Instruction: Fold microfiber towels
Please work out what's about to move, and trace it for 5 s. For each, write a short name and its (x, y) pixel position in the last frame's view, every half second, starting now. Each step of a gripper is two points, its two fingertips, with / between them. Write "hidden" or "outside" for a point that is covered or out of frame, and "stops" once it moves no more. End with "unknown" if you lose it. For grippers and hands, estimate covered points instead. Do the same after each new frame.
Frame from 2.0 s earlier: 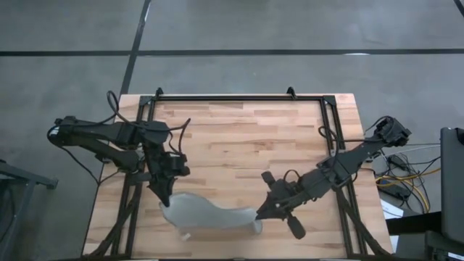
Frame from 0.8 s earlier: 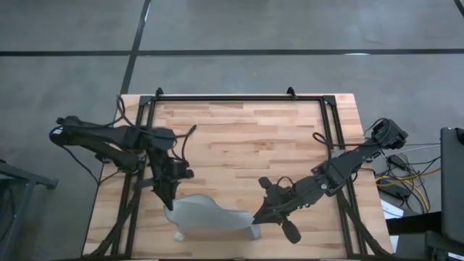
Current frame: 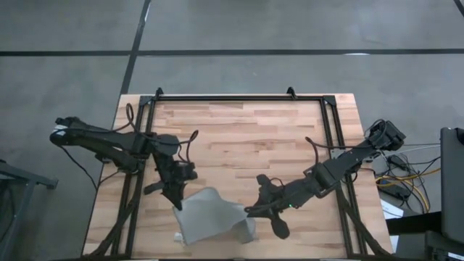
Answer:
light gray microfiber towel: (212, 216) (216, 212) (218, 205) (219, 197) (221, 189) (221, 183) (222, 179) (223, 178) (223, 177) (225, 174) (227, 170)
robot's left gripper: (182, 209)/(182, 209) (186, 203)/(186, 203) (192, 192)/(192, 192) (194, 177)/(194, 177) (191, 163)/(191, 163) (190, 149)/(190, 149) (189, 143)/(189, 143) (188, 144)/(188, 144) (191, 140)/(191, 141) (193, 137)/(193, 137) (192, 132)/(192, 134)
robot's right gripper: (247, 215)/(247, 215) (245, 209)/(245, 209) (246, 197)/(246, 197) (244, 179)/(244, 179) (242, 164)/(242, 164) (247, 153)/(247, 153) (248, 148)/(248, 148) (249, 142)/(249, 142) (253, 142)/(253, 142) (252, 137)/(252, 137) (253, 136)/(254, 135)

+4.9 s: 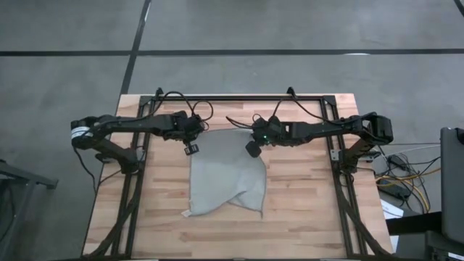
robot's left gripper: (192, 132)/(192, 134) (191, 130)/(193, 136) (194, 152)/(196, 157) (189, 166)/(190, 171) (196, 170)/(197, 176) (196, 171)/(196, 177) (197, 164)/(198, 170) (197, 164)/(198, 170) (196, 170)/(197, 176) (195, 172)/(195, 177) (192, 173)/(193, 178)
robot's right gripper: (252, 135)/(252, 135) (254, 138)/(257, 135) (251, 153)/(254, 149) (251, 171)/(253, 168) (251, 169)/(253, 166) (254, 186)/(255, 184) (262, 210)/(264, 209) (253, 222)/(255, 220) (258, 219)/(260, 217) (260, 217)/(262, 215) (261, 216)/(263, 214)

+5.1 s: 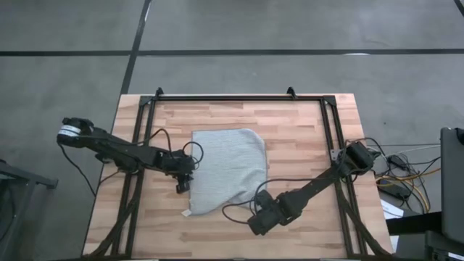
robot's left gripper: (192, 173)/(193, 178) (192, 174)/(193, 179) (192, 174)/(193, 179) (192, 175)/(193, 180) (192, 175)/(193, 180) (192, 175)/(193, 180) (192, 175)/(193, 180) (194, 175)/(195, 180) (192, 173)/(193, 179) (200, 169)/(200, 175) (200, 167)/(201, 173)
robot's right gripper: (262, 216)/(264, 214) (263, 215)/(265, 213) (260, 217)/(262, 215) (260, 219)/(263, 218) (264, 218)/(264, 218) (271, 221)/(271, 221) (273, 216)/(273, 216) (270, 215)/(270, 215) (268, 213)/(268, 213) (263, 202)/(263, 202) (273, 175)/(273, 175)

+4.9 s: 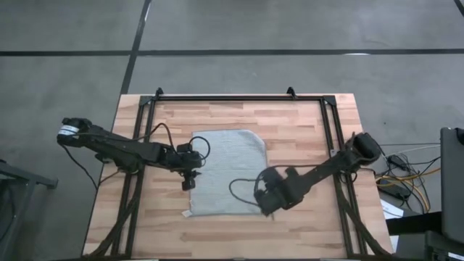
robot's left gripper: (200, 167)/(201, 173) (200, 164)/(201, 170) (200, 161)/(202, 167) (200, 160)/(203, 164) stops
robot's right gripper: (270, 181)/(270, 181) (278, 153)/(278, 153) (276, 143)/(277, 143) (276, 138)/(276, 137) (270, 139)/(270, 139) (269, 142)/(269, 142) (268, 141)/(269, 141) (267, 144)/(268, 144) (268, 145)/(268, 145) (267, 150)/(267, 150) (266, 150)/(266, 150)

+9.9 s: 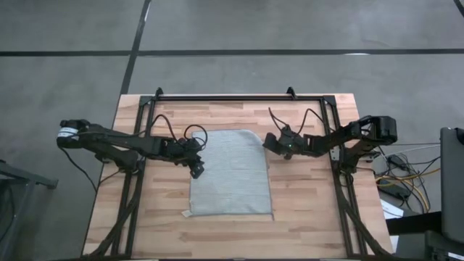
robot's right gripper: (263, 145)/(264, 146) (262, 145)/(262, 145) (260, 144)/(260, 144) (256, 145)/(256, 145) (258, 142)/(258, 142) (256, 145)/(256, 145) (254, 151)/(254, 151) (256, 151)/(256, 151) (264, 143)/(264, 143) (264, 142)/(268, 141) (261, 139)/(264, 139)

